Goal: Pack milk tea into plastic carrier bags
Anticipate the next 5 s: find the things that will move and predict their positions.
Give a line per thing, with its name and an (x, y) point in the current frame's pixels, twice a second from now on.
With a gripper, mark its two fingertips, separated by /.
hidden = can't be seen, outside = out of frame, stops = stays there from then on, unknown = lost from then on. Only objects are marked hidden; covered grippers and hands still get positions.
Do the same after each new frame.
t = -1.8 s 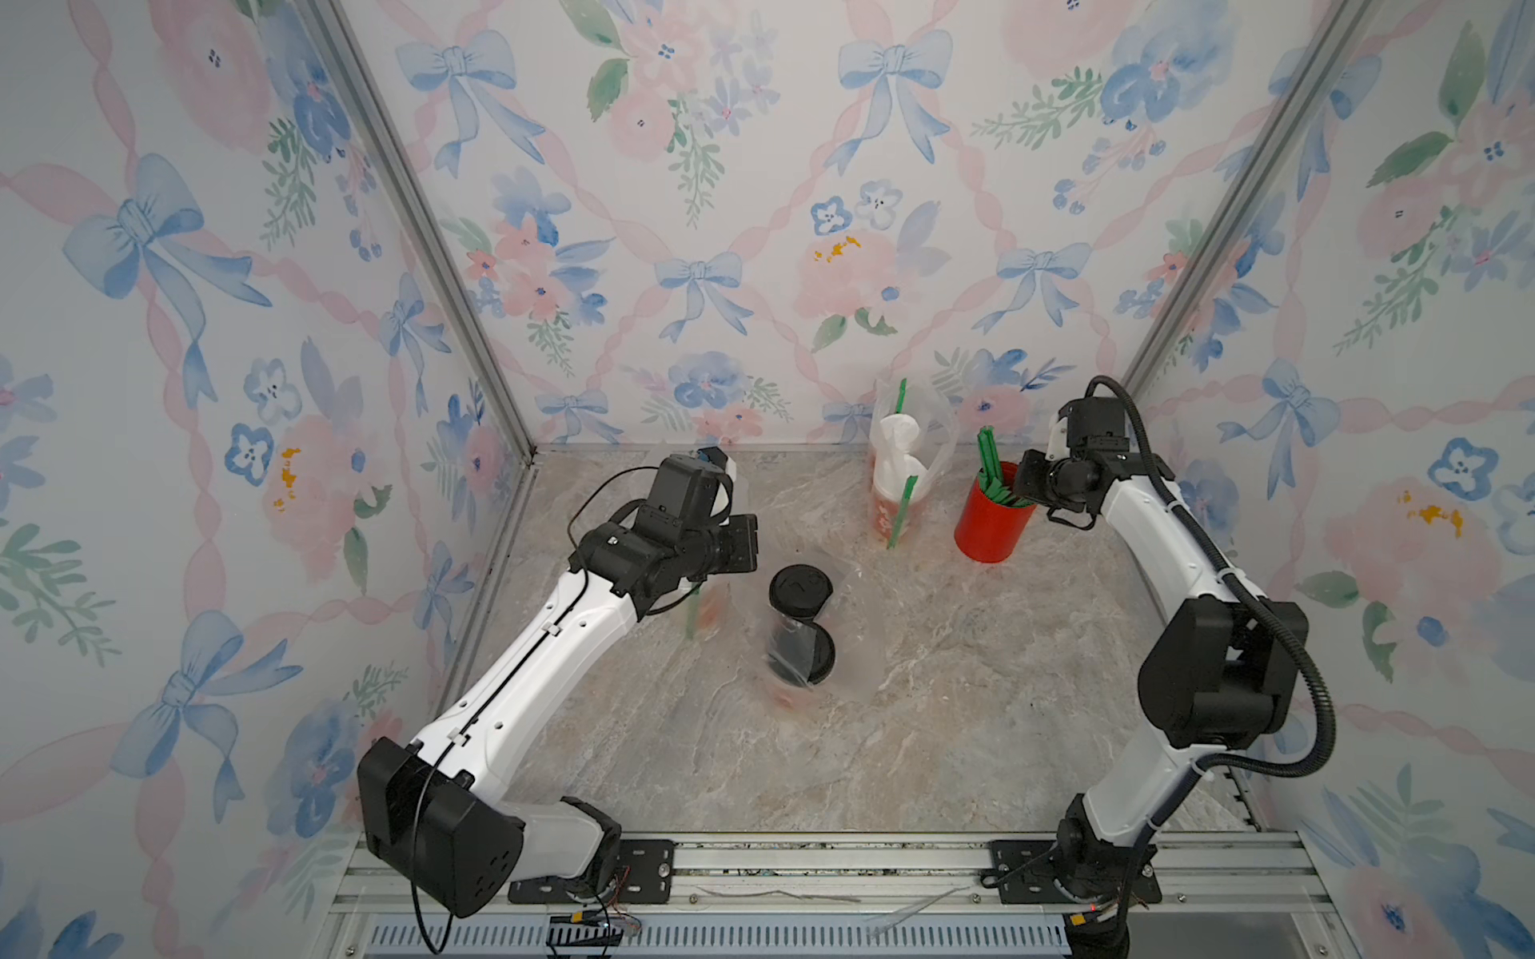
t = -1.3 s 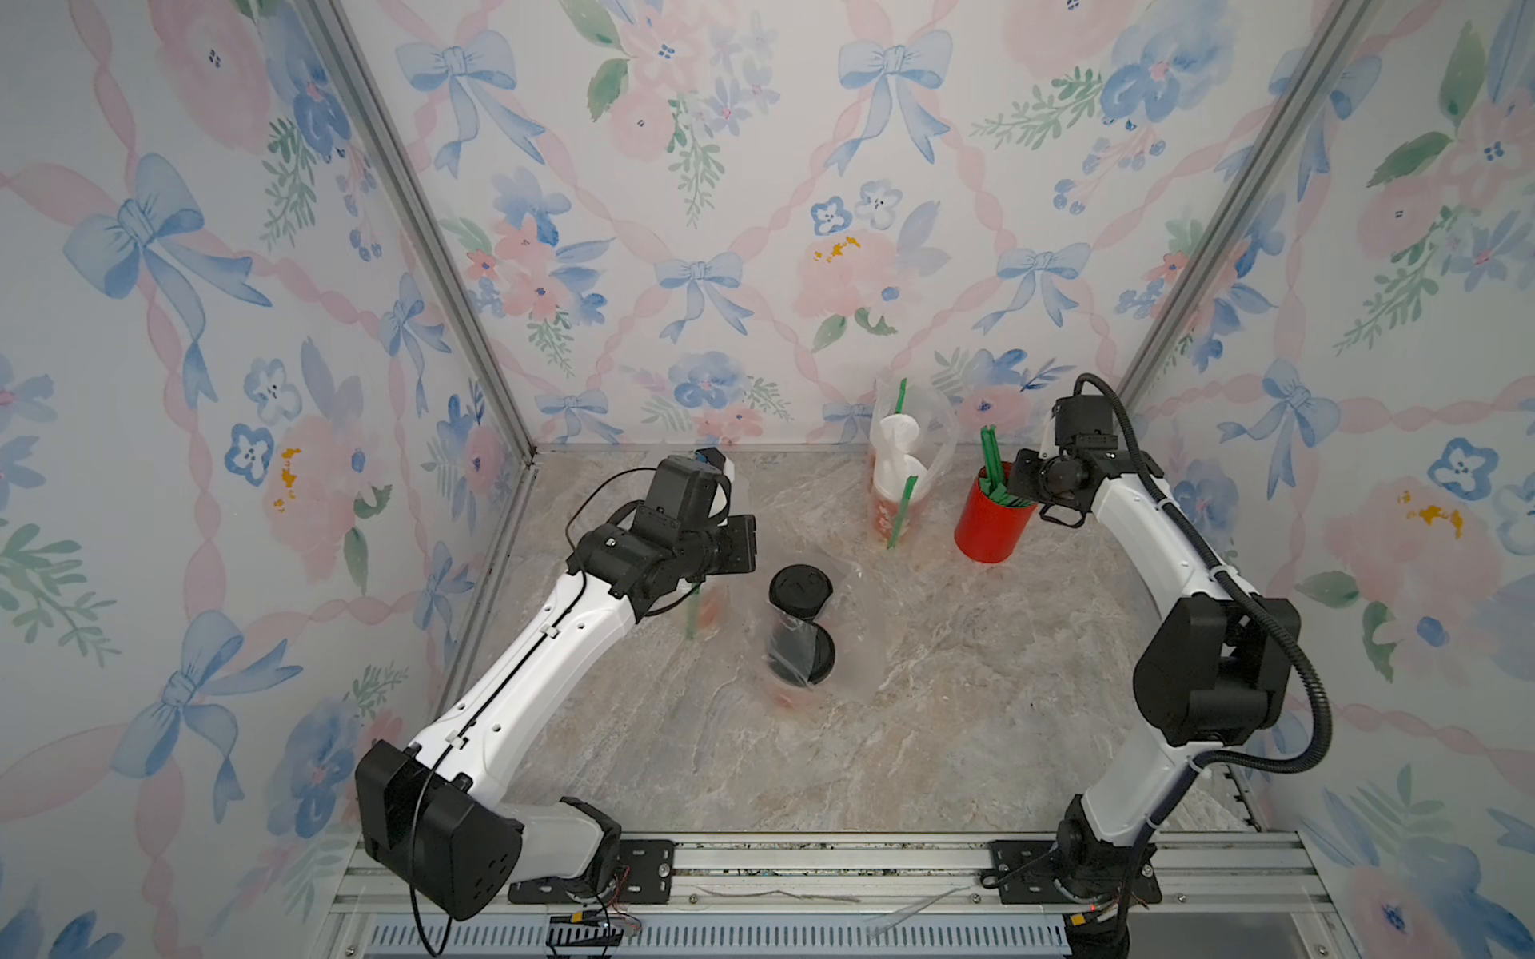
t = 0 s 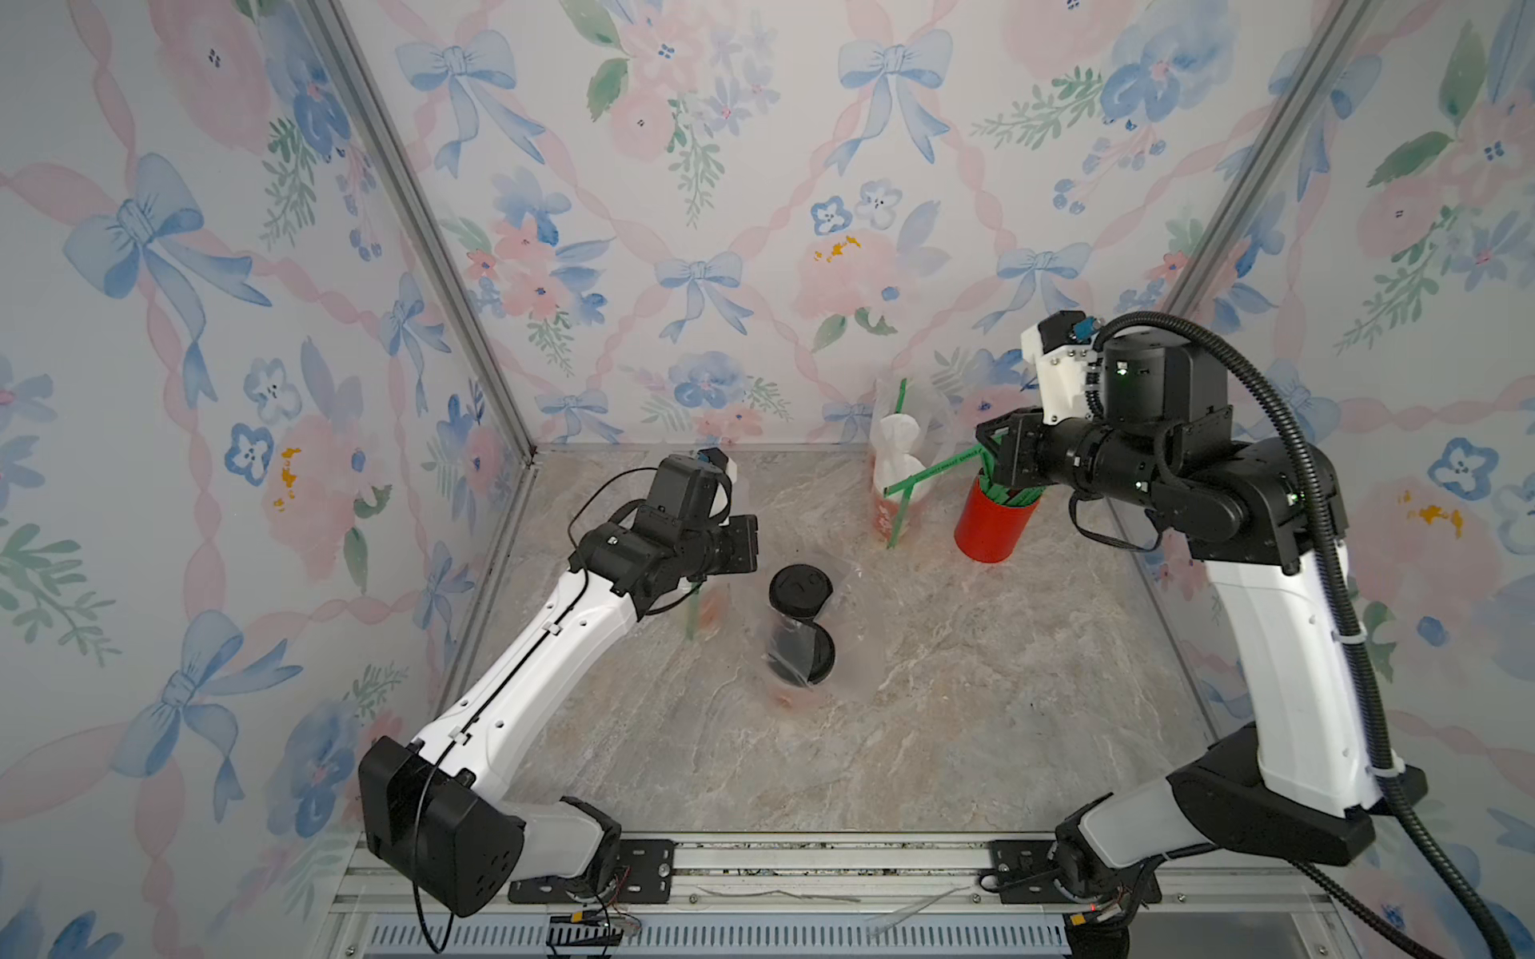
green straw: (938, 468) (823, 511) (794, 520) (796, 535) hidden hidden hidden (799, 551) stops
robot's left gripper: (756, 543)/(756, 543) (755, 532)/(763, 531) (767, 524)/(767, 524) (769, 522)/(769, 522) (748, 527)/(757, 526) (730, 531)/(747, 529) (726, 563)/(754, 558) (736, 602)/(777, 597) (748, 636)/(775, 635) (754, 649)/(762, 648) (752, 647)/(759, 647)
robot's right gripper: (978, 431)/(980, 431) (852, 468)/(854, 468) (813, 479)/(814, 478) (808, 491)/(810, 491) (785, 532)/(786, 531) (778, 544)/(791, 537) (790, 505)/(813, 495) (888, 485)/(913, 479) (1012, 484)/(1037, 487) (1004, 481)/(1022, 483) (998, 504)/(1016, 506)

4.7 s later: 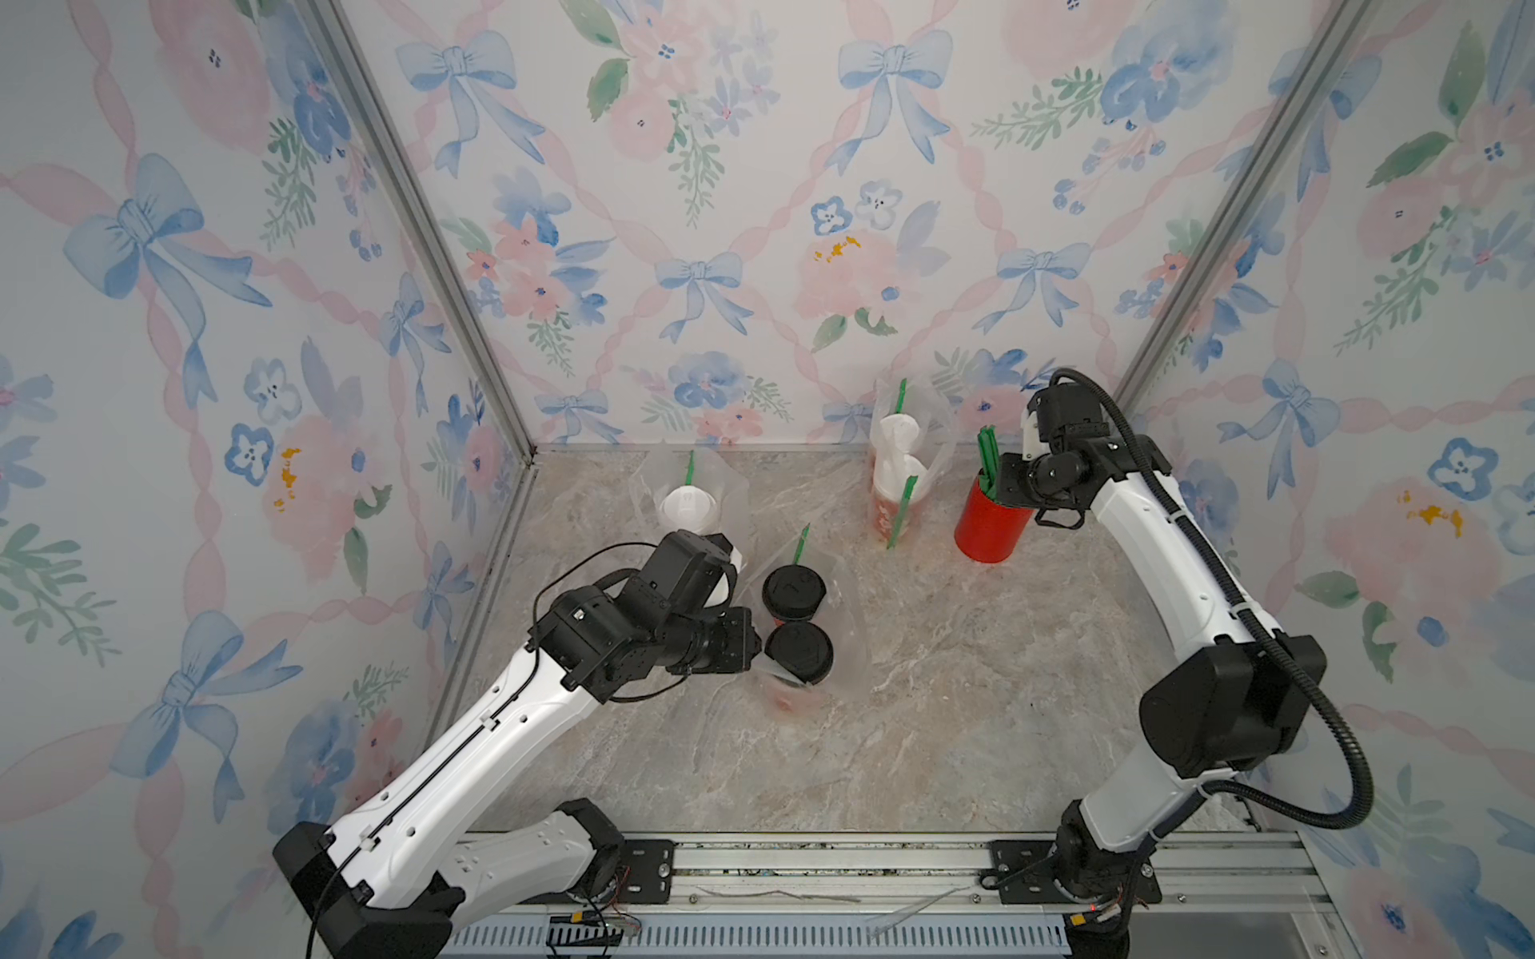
green straw: (993, 479) (993, 479) (995, 477) (993, 477) (995, 477) (1010, 472) (1036, 420) (941, 460) (858, 551) (839, 616) (818, 623)
robot's right gripper: (1002, 487)/(1020, 489) (1000, 497)/(1014, 499) (1001, 490)/(1016, 493) (996, 477)/(1009, 480) (1006, 473)/(1008, 473) (1032, 446)/(1034, 446) (1052, 414)/(1053, 414) (961, 439)/(963, 438) (877, 554)/(877, 553) (860, 593)/(861, 592) (835, 601)/(836, 600)

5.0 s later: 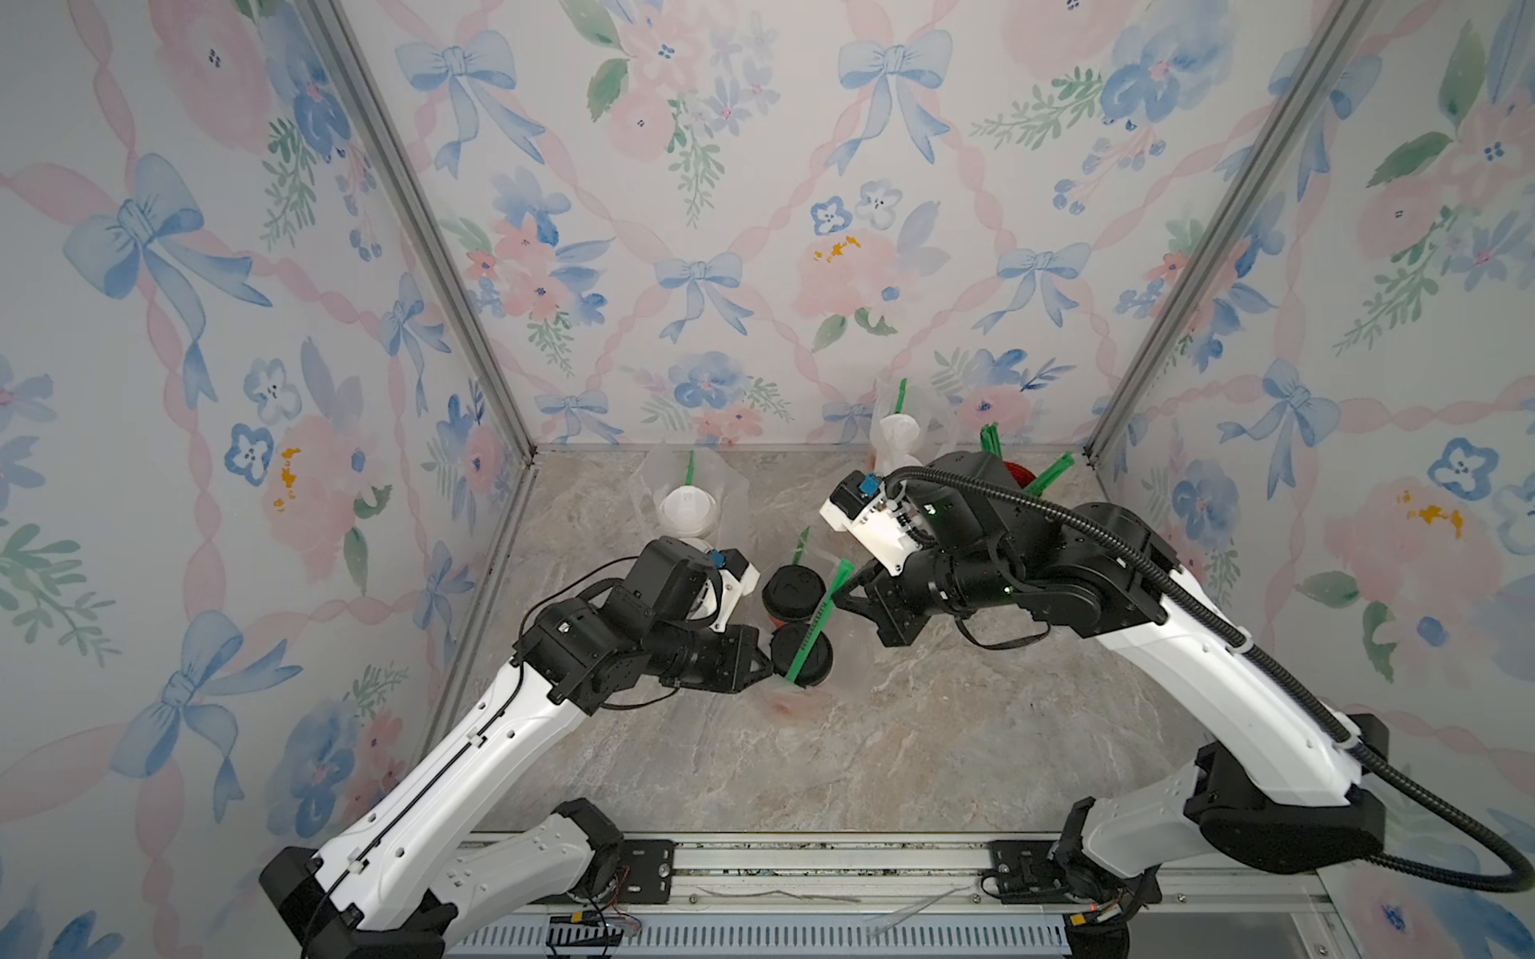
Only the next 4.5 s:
green straw: (818, 623) (815, 640) (798, 670) (794, 686) stops
robot's left gripper: (772, 671)/(772, 671) (767, 662)/(767, 662) (760, 656)/(760, 656) (757, 655)/(757, 655) (744, 634)/(758, 633) (645, 542)/(686, 535) (537, 591)/(600, 564) (551, 638)/(607, 613) (571, 606)/(629, 594) (602, 584)/(658, 584)
robot's right gripper: (835, 601)/(836, 600) (827, 623)/(828, 623) (804, 675)/(804, 674) (799, 696)/(800, 695) (801, 687)/(815, 662) (907, 564)/(938, 549) (1040, 573)/(1108, 589) (1027, 593)/(1088, 607) (988, 585)/(1046, 588) (990, 581)/(1048, 585)

